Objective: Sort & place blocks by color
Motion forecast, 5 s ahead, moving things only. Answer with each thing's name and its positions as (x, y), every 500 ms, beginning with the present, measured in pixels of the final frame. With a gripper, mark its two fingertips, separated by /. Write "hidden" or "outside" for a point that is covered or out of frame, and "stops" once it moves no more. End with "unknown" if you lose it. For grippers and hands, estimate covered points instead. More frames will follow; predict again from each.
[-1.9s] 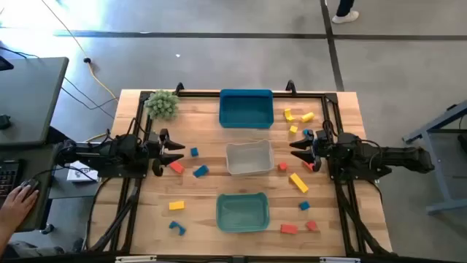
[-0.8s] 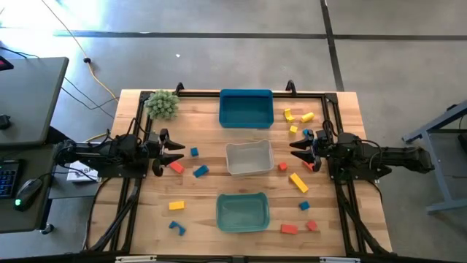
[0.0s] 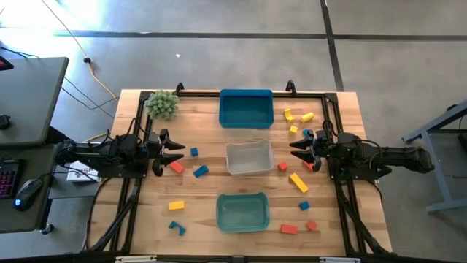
robot's left gripper: (185, 149)/(184, 156) (185, 149)/(184, 156) (185, 149)/(184, 156) (185, 148)/(184, 156) (185, 148)/(184, 155) (182, 140)/(182, 147) (182, 126)/(184, 134) (186, 134)/(189, 144) (190, 142)/(191, 152) (192, 148)/(194, 158) (193, 147)/(195, 156)

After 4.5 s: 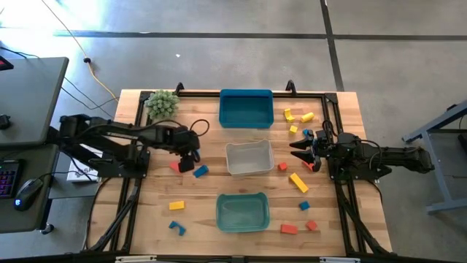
small blue cube: (194, 152) hidden hidden hidden (223, 134) (227, 111) (230, 100) (231, 107) (233, 113) (235, 117) (235, 117)
robot's left gripper: (192, 148)/(194, 158) (193, 147)/(195, 156) (194, 150)/(196, 156) (198, 153)/(199, 156) (224, 132)/(225, 136) (231, 96)/(233, 100) (231, 102)/(233, 106) (230, 106)/(233, 110) (230, 105)/(233, 110) (233, 99)/(237, 104) (232, 92)/(236, 97)

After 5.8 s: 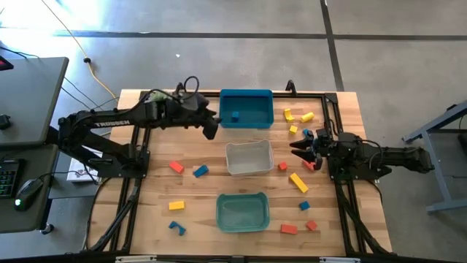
robot's left gripper: (216, 114)/(222, 120) (216, 114)/(222, 119) (214, 109)/(220, 115) (213, 104)/(218, 111) stops
robot's right gripper: (291, 151)/(290, 145) (304, 124)/(304, 118) (306, 112)/(312, 106) (298, 121)/(305, 116) (293, 130)/(298, 124) (293, 131)/(298, 123) (291, 134)/(295, 126) (291, 134)/(295, 126) (293, 133)/(295, 129) (293, 134)/(295, 130) (274, 134)/(277, 131)

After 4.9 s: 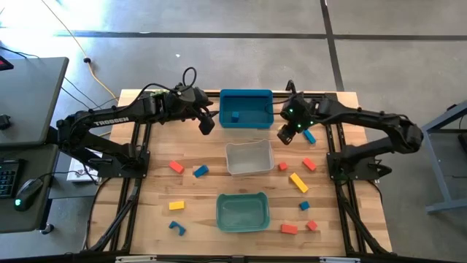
small yellow cube: hidden (258, 134) (257, 142) (256, 150) (255, 156) (253, 158) (250, 161) stops
robot's left gripper: (213, 104)/(218, 111) (213, 103)/(218, 111) (215, 109)/(219, 117) (204, 123)/(209, 129) (192, 140)/(198, 146) (186, 147)/(191, 154) (175, 149)/(178, 159) (177, 154)/(173, 164) (174, 161)/(169, 171) stops
robot's right gripper: (280, 133)/(283, 130) (256, 138)/(258, 135) (251, 153)/(253, 150) (254, 161)/(256, 157) (255, 161)/(258, 156) (255, 162)/(258, 155) (253, 163)/(256, 155) (246, 156)/(249, 148) stops

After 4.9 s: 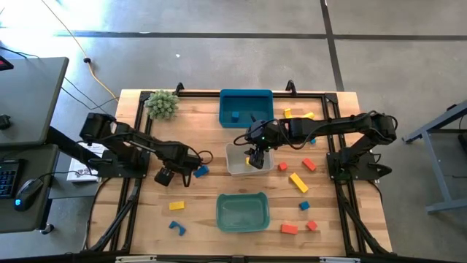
red rectangular block: hidden hidden hidden hidden (224, 187) (229, 196) (232, 201) (235, 211) (236, 216) stops
robot's left gripper: (174, 162)/(169, 171) (177, 165)/(174, 171) (181, 170)/(179, 174) (203, 172)/(202, 177) (222, 188)/(222, 192) (228, 200)/(229, 204) (232, 205)/(233, 210) (232, 203)/(233, 210) (239, 189)/(239, 198) (239, 157)/(239, 166) (227, 128)/(227, 137)
robot's right gripper: (245, 153)/(247, 144) (245, 153)/(248, 144) (245, 153)/(248, 144) (246, 146)/(249, 138) (247, 137)/(251, 130) (247, 136)/(251, 129) (248, 137)/(252, 130) (252, 139)/(257, 132) (261, 131)/(266, 125) (279, 122)/(286, 116) (292, 121)/(300, 117)

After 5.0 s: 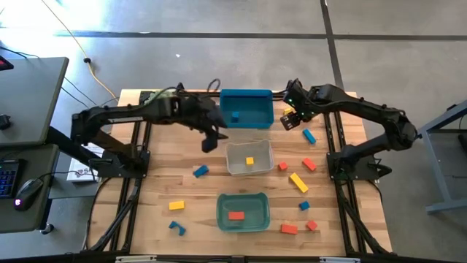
long blue block: (309, 136) (309, 136) (309, 136) (309, 137) (309, 139) (302, 134) (290, 124) (278, 114) (263, 107) (259, 113) (259, 116)
robot's left gripper: (227, 128)/(227, 137) (219, 120)/(220, 129) (217, 117)/(218, 126) (215, 111)/(217, 120) (214, 109)/(216, 118) (214, 109)/(216, 118) (214, 109)/(216, 118) (213, 105)/(215, 114) (211, 101)/(213, 110) stops
robot's right gripper: (292, 121)/(300, 117) (296, 125)/(304, 120) (299, 127)/(306, 122) (301, 129)/(308, 124) (305, 140)/(312, 136) (306, 142)/(313, 139) (306, 141)/(307, 140) (279, 117)/(280, 117) (256, 93)/(257, 93) (255, 111)/(256, 110) (255, 116)/(259, 113)

